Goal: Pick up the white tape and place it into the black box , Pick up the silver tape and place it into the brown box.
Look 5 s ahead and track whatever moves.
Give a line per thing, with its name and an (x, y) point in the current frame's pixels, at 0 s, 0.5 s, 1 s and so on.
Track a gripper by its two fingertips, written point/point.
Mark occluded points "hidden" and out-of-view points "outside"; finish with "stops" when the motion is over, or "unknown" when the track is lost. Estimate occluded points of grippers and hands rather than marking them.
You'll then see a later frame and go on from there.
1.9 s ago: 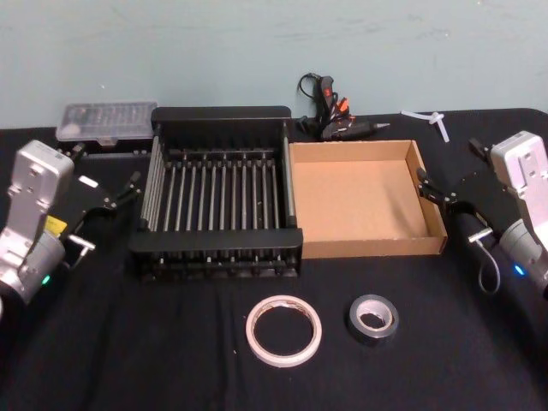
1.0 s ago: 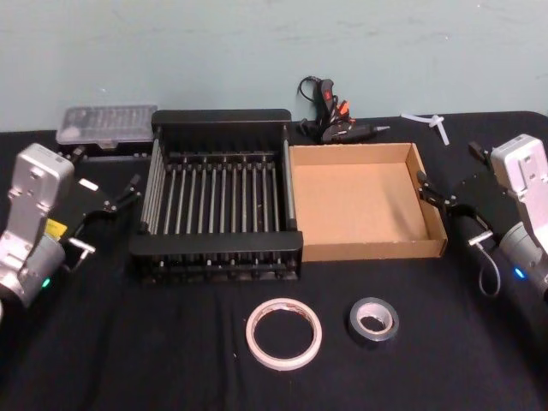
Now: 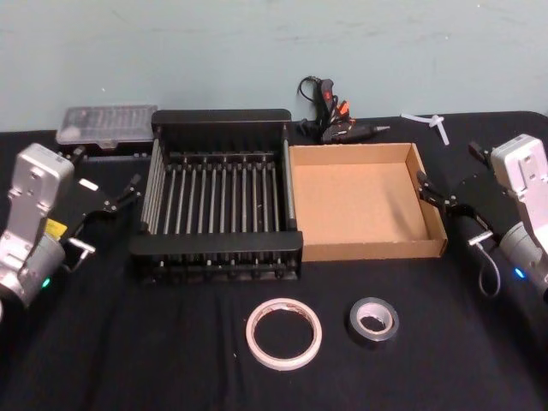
robot's right gripper: (421, 165)/(470, 140) (421, 165)/(470, 140) (421, 165)/(470, 140) (419, 165)/(468, 140) (413, 172)/(461, 149) (395, 194)/(441, 170) (382, 237)/(426, 212) (378, 277)/(421, 250) (373, 296)/(415, 268) (370, 304)/(411, 276) (368, 306)/(409, 278)

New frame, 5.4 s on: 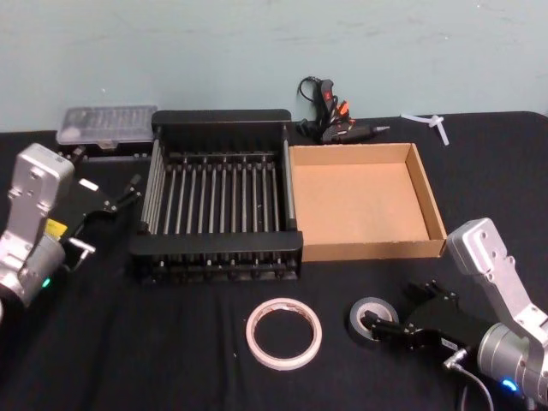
silver tape roll: (373, 321) (373, 321) (379, 319) (381, 319) (380, 289) (378, 238) (369, 201) (360, 173) (354, 179) (362, 184) (366, 187)
robot's right gripper: (367, 307)/(408, 279) (371, 304)/(404, 281) (381, 297)/(395, 288) (386, 295)/(393, 290) (386, 265)/(393, 260) (384, 215)/(392, 211) (380, 172)/(388, 169) (365, 153)/(373, 150) (360, 159)/(367, 156) (354, 160)/(370, 153) (344, 164)/(379, 148)

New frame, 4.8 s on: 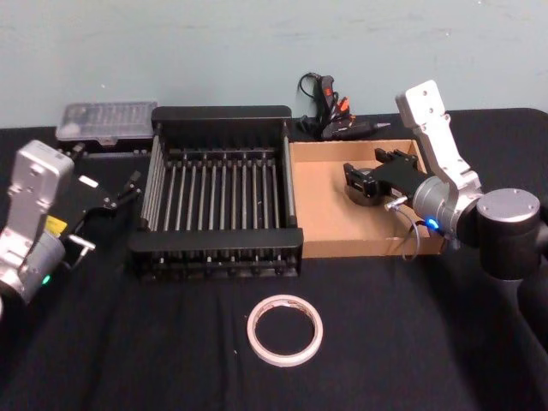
robot's right gripper: (348, 162)/(376, 150) (341, 165)/(383, 147) (342, 166)/(383, 147) (350, 172)/(391, 151) (349, 226)/(387, 193) (326, 285)/(360, 246) (301, 315)/(332, 271) (285, 322)/(315, 279) (281, 325)/(311, 283) stops

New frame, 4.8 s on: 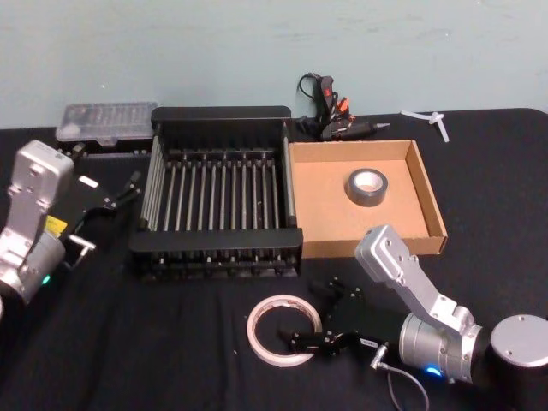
white tape roll: (284, 332) (284, 332) (284, 332) (284, 332) (284, 332) (284, 333) (283, 337) (286, 338) (288, 329) (285, 294) (275, 232)
robot's right gripper: (281, 324)/(311, 284) (280, 324)/(311, 283) (280, 320)/(311, 279) (281, 323)/(312, 282) (281, 323)/(312, 283) (286, 315)/(305, 290) (295, 306)/(301, 299) (297, 304)/(300, 300) (296, 292)/(299, 287) (296, 257)/(300, 251) (288, 192)/(292, 187)

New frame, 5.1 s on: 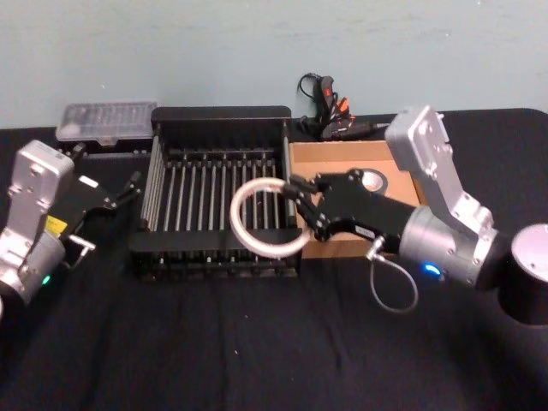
white tape roll: (272, 218) (254, 174) (238, 169) (238, 179) (239, 183) (245, 203) (247, 208) stops
robot's right gripper: (284, 179)/(289, 175) (271, 141)/(275, 137) (254, 140)/(259, 137) (253, 152)/(258, 148) (255, 155)/(259, 151) (246, 159)/(263, 145) (237, 166)/(271, 138) (236, 167)/(273, 137) (262, 138)/(303, 110) (332, 117)/(377, 94) (382, 148)/(427, 130)

